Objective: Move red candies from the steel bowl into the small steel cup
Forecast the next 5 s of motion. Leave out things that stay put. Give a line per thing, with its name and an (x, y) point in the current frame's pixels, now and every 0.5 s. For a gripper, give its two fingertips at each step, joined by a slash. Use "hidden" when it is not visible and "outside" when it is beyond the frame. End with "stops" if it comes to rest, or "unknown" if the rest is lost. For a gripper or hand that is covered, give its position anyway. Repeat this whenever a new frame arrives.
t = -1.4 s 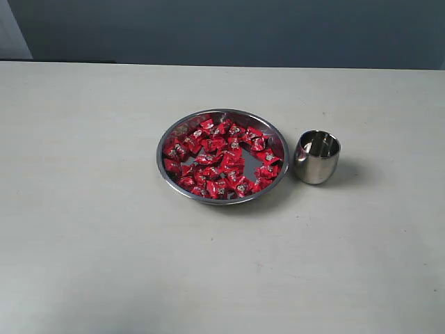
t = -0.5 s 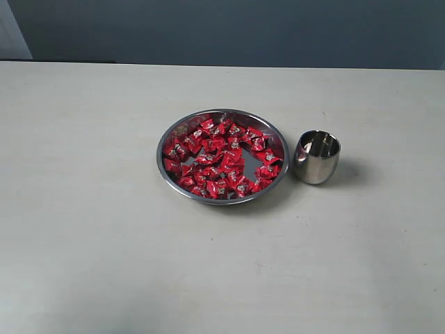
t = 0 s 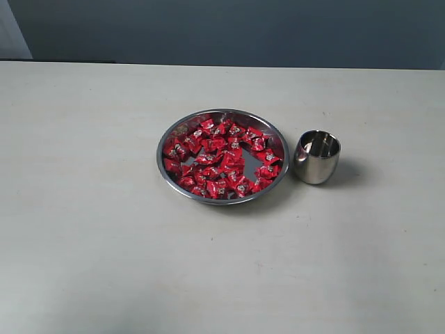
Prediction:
red wrapped candy: (232, 164) (232, 164) (232, 164) (232, 164) (232, 164) (232, 164) (233, 164) (233, 165) (242, 119) (296, 116) (337, 129)
robot's right gripper: outside outside (228, 77)/(235, 74) (202, 147)/(229, 124) (208, 158)/(238, 138) (208, 170)/(235, 154) (209, 168)/(234, 155) (216, 164)/(227, 159) (223, 124)/(224, 124) (287, 57)/(288, 57) (328, 130)/(328, 130)

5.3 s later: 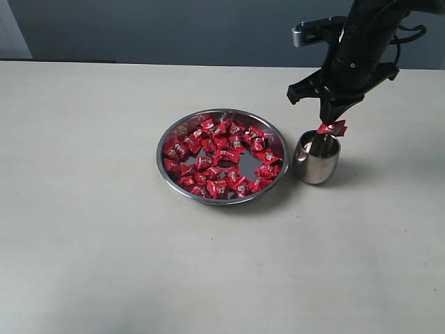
robot's right gripper: (322, 120)/(322, 120) (304, 121)/(317, 118) (234, 126)/(247, 121) (208, 184)/(232, 171) (204, 188)/(226, 178) (204, 187)/(226, 176) (219, 178)/(240, 165) (222, 177)/(243, 163) (227, 184)/(239, 176) (227, 158)/(236, 152) (293, 109)/(304, 103)

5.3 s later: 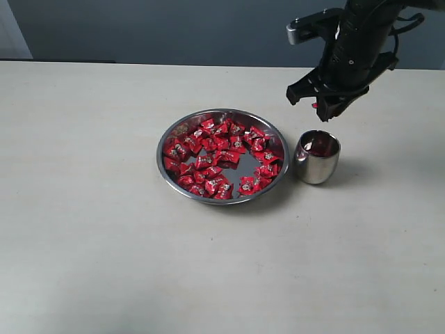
red wrapped candy: (204, 162) (204, 162) (204, 162) (204, 162) (204, 163) (205, 143) (239, 108) (288, 115) (321, 125) (317, 151) (316, 153)
robot's right gripper: (316, 117)/(327, 113) (313, 138)/(333, 130) (225, 138)/(247, 129) (186, 154)/(210, 146) (186, 162)/(209, 154) (195, 155)/(199, 153) (218, 100)/(222, 98) (277, 106)/(281, 105) (313, 120)/(317, 119) (310, 126)/(331, 120) (224, 106)/(245, 102)

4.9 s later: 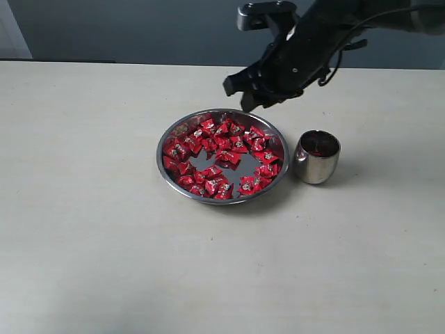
red wrapped candy: (228, 157) (228, 157) (228, 157) (228, 157) (225, 142) (264, 64) (350, 75) (335, 106) (322, 140) (318, 154) (318, 154)
robot's right gripper: (240, 108)/(260, 104) (216, 149)/(234, 144) (216, 154)/(234, 149) (216, 159)/(234, 154) (222, 143)/(222, 143) (257, 61)/(257, 61) (340, 71)/(341, 71) (325, 115)/(325, 115) (315, 118)/(333, 113) (231, 101)/(248, 96) (216, 139)/(232, 134)

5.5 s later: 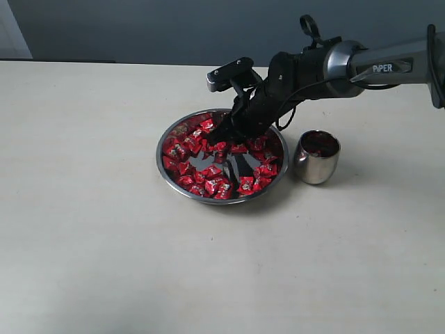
red wrapped candy: (238, 145) (238, 145) (238, 145) hidden hidden (235, 112) hidden hidden (318, 141) (314, 145) (314, 145)
robot's right gripper: (224, 140)/(238, 134) (226, 139)/(240, 132) (227, 145)/(241, 138) (227, 142)/(242, 136) (229, 151)/(242, 146) (234, 125)/(234, 125) (261, 98)/(261, 98) (339, 119)/(339, 119) (326, 131)/(344, 125) (265, 131)/(282, 125) (223, 157)/(239, 150)

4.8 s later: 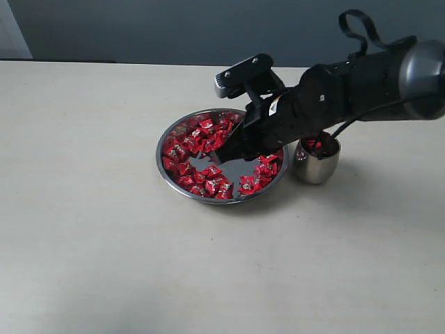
red wrapped candy: (212, 172) (212, 173) (212, 175) (211, 155) (265, 112) (314, 112) (321, 128) (319, 137) (316, 145) stops
robot's right gripper: (230, 148)/(246, 139) (199, 153)/(224, 143) (201, 173)/(212, 169) (201, 159)/(205, 158) (246, 87)/(248, 86) (310, 105)/(312, 105) (310, 122)/(330, 117) (231, 98)/(250, 93) (209, 144)/(228, 137) (209, 147)/(229, 141) (209, 148)/(217, 146)

